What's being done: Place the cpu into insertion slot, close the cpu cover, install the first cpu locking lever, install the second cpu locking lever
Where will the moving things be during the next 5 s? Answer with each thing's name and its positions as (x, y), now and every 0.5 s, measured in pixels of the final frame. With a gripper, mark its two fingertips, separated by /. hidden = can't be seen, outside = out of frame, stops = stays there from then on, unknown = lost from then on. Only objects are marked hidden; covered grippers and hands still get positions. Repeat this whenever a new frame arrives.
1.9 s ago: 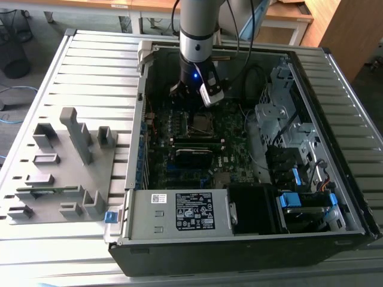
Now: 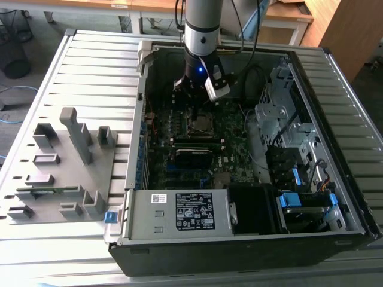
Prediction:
gripper: (185, 123)/(185, 123) (191, 123)/(191, 123) stops

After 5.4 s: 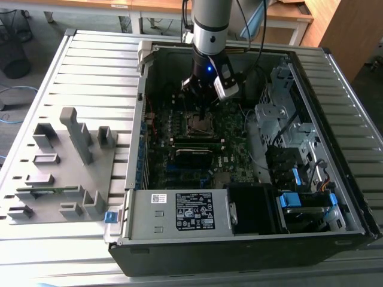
gripper: (193, 122)/(193, 122) (193, 122)/(193, 122) (193, 122)/(193, 122) (194, 121)/(193, 121) (194, 120)/(194, 120) (194, 118)/(194, 118) (194, 116)/(194, 116) stops

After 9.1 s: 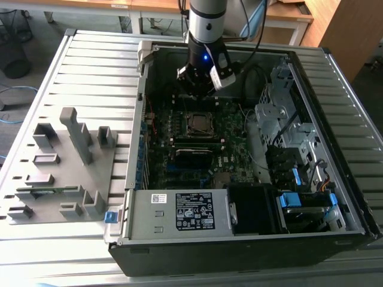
gripper: (190, 114)/(189, 114) (188, 114)/(188, 114) (186, 114)/(186, 114) (185, 114)/(185, 114) (185, 113)/(185, 113) (185, 112)/(185, 112) (182, 113)/(182, 113) (177, 113)/(177, 113) (173, 113)/(172, 113) stops

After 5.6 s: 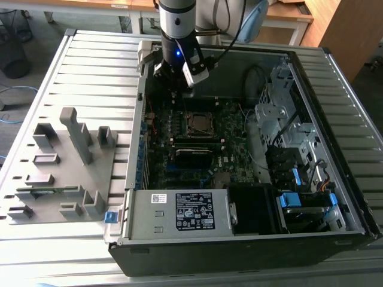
gripper: (169, 111)/(169, 111) (169, 111)/(169, 111) (169, 110)/(169, 110) (169, 108)/(169, 108) (168, 107)/(168, 107) (167, 106)/(167, 106) (167, 104)/(167, 104) (167, 102)/(167, 102) (168, 102)/(168, 102) (171, 102)/(171, 102) (175, 102)/(175, 102)

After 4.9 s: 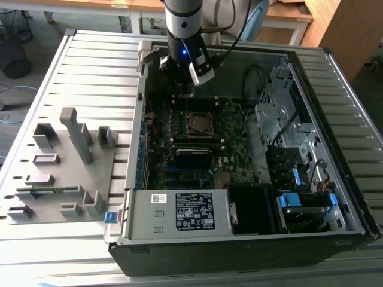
metal cpu locking lever: (186, 102) (192, 104) (197, 106) stops
gripper: (174, 102)/(174, 102) (177, 102)/(177, 102) (177, 102)/(177, 102) (177, 103)/(177, 103) (179, 104)/(179, 104) (182, 105)/(181, 105) (182, 106)/(182, 106) (182, 109)/(182, 109) stops

